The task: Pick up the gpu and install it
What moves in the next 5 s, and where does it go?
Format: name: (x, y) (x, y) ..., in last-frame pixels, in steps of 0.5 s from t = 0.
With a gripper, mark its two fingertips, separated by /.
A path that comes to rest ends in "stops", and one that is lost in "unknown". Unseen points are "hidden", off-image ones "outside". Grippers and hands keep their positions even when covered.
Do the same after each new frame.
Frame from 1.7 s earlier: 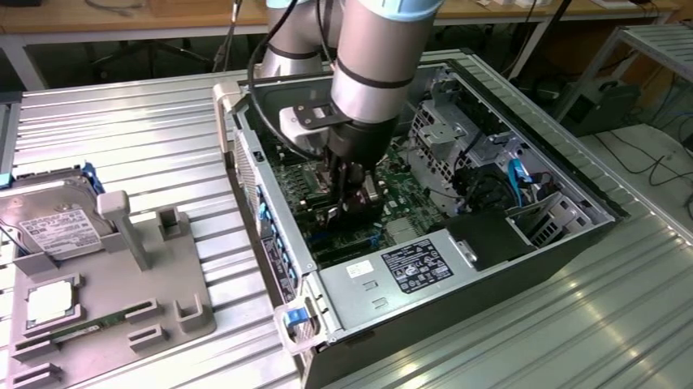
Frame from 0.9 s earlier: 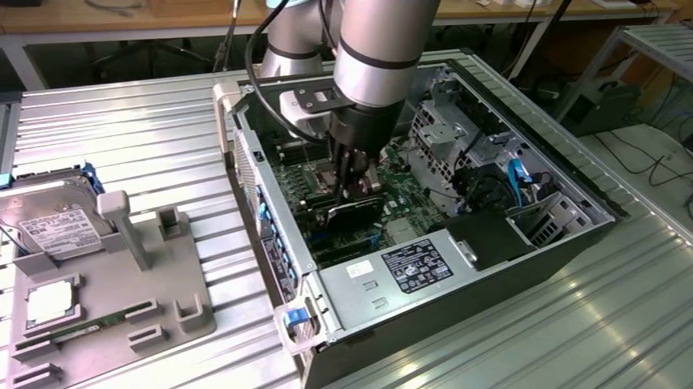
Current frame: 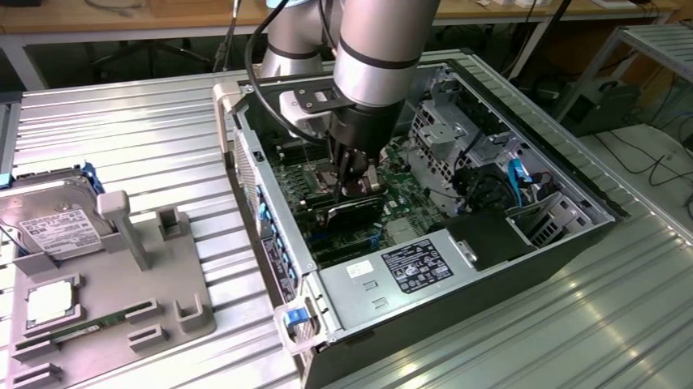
gripper: (343, 197)/(343, 198) (343, 197)/(343, 198) (342, 197)/(343, 198) (337, 198)/(337, 199) (327, 201)/(327, 201) (317, 202)/(317, 203) (305, 204)/(305, 205) (300, 206)/(300, 206) (294, 205)/(295, 206) stops

